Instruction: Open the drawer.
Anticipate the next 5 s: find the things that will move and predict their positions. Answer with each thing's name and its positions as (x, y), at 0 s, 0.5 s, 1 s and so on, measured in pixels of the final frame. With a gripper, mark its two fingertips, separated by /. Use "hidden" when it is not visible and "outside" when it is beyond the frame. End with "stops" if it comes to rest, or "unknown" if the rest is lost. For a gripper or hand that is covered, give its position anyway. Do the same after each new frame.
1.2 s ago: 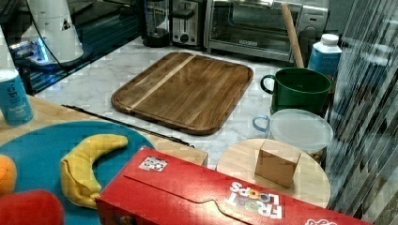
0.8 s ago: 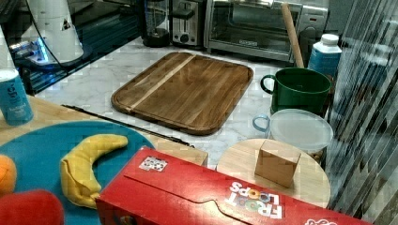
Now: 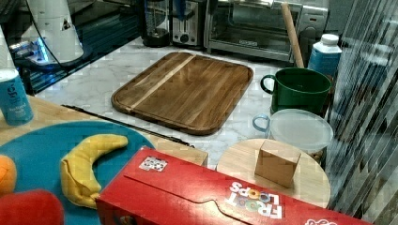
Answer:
wooden drawer with black handle: (95, 165) (95, 165) (95, 165) (95, 165) (95, 165) (95, 165) (95, 165) (95, 165) (95, 165) (116, 143) (133, 124)
black robot gripper: (144, 25)/(181, 19) (130, 45)/(167, 36) (117, 66)/(153, 54) (107, 86)/(143, 73) (112, 105)/(146, 94) (118, 124)/(150, 116) (112, 127)/(143, 119) (114, 128)/(149, 120) (116, 129)/(155, 121) (148, 110)/(181, 109) (170, 95)/(198, 98)

